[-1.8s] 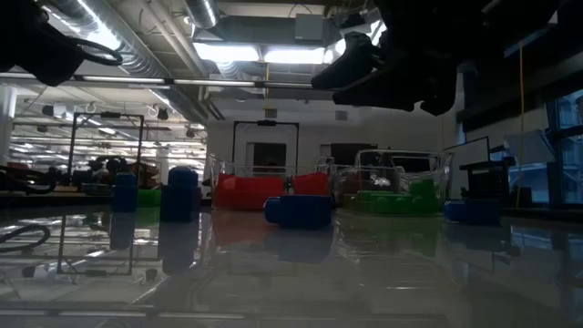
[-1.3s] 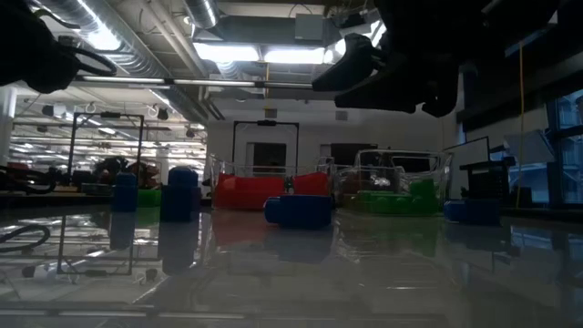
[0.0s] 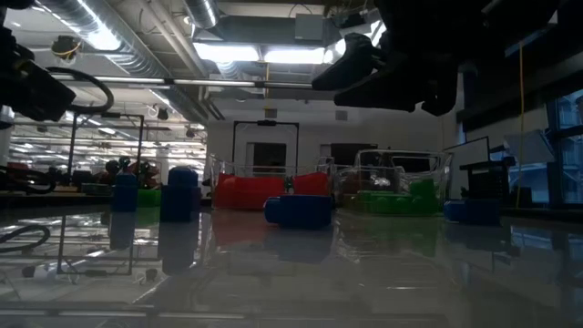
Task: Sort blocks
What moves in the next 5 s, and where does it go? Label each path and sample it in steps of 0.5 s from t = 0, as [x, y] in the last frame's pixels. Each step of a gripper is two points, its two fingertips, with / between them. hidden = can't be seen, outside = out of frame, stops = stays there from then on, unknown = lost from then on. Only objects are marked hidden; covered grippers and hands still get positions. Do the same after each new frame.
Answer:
robot's left gripper: outside outside outside outside outside [79, 103]/[38, 85] outside outside outside outside outside
robot's right gripper: [329, 89]/[309, 76] [329, 89]/[309, 76] [329, 89]/[309, 76] [329, 89]/[309, 76] [332, 95]/[311, 82] [332, 98]/[312, 85] [344, 106]/[318, 95] [345, 105]/[321, 90] stops

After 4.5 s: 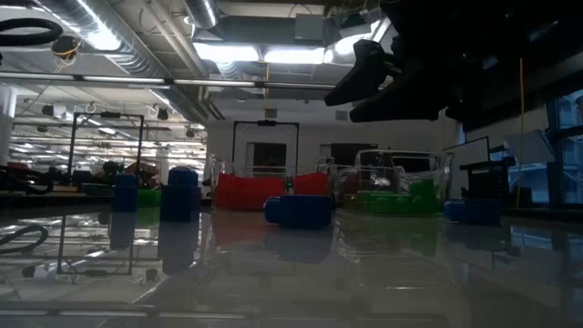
green block: hidden hidden hidden [114, 87] [209, 119] [304, 152] [381, 180] [380, 189] [380, 194] stops
robot's left gripper: outside outside outside [167, 86]/[159, 69] [312, 74]/[316, 65] [376, 100]/[384, 97] [367, 129]/[384, 124] [305, 76]/[315, 65] [141, 43]/[147, 19] outside outside
robot's right gripper: [345, 106]/[322, 92] [345, 106]/[322, 92] [345, 106]/[322, 92] [359, 37]/[338, 35] [371, 21]/[365, 11] outside outside outside outside outside outside

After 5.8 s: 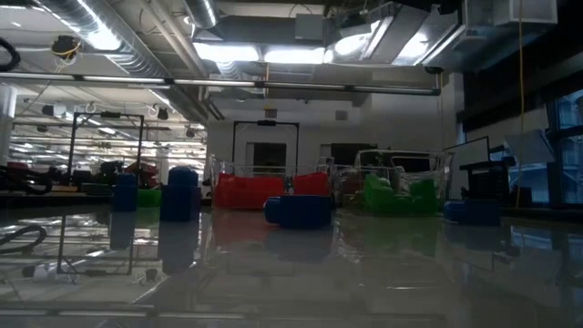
green block: hidden hidden hidden hidden [87, 123] [200, 122] [313, 121] [359, 138] [362, 167] [363, 190] [363, 190]
robot's left gripper: outside outside outside outside [153, 121]/[161, 112] [302, 96]/[314, 87] [338, 112]/[350, 106] [366, 131]/[380, 126] [346, 122]/[362, 116] [267, 47]/[277, 35] [138, 13]/outside

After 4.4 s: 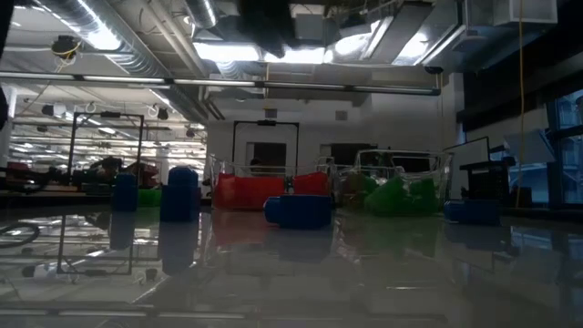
robot's left gripper: [287, 61]/[297, 53] [167, 22]/[174, 1] [22, 19]/outside outside outside outside outside outside outside outside outside

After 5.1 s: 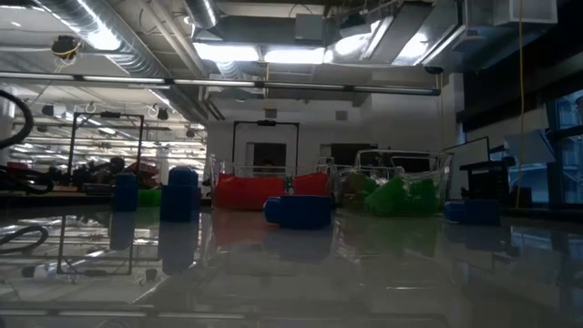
green block: hidden hidden hidden hidden [342, 91] [368, 135] [388, 171] [408, 189] stops
robot's left gripper: outside outside [72, 111]/[60, 91] [297, 77]/[304, 61] [344, 97]/[353, 91] [371, 131]/[382, 126] [362, 143]/[380, 135] [271, 91]/[286, 88] [186, 124]/[199, 133] [158, 161]/[170, 173] [146, 173]/[154, 189]

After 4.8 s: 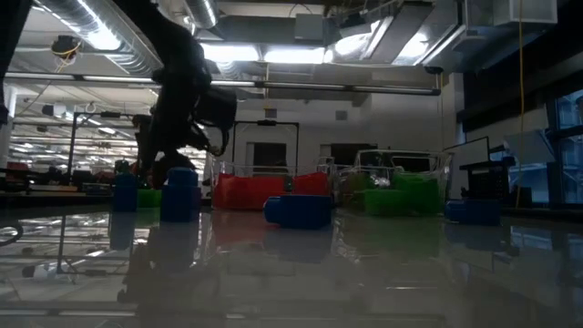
green block: [149, 198] [149, 198] [149, 198] [149, 198] [149, 198] [165, 166] [223, 123] [302, 104] [349, 110] [361, 122] [373, 160]
robot's left gripper: [149, 168]/[157, 184] [143, 174]/[151, 189] [136, 182]/[142, 195] [146, 187]/[149, 193] [148, 190]/[148, 190] [159, 169]/[159, 169] [236, 111]/[236, 111] [302, 92]/[302, 92] [359, 101]/[359, 100] [363, 121]/[371, 119] [359, 119]/[371, 116]

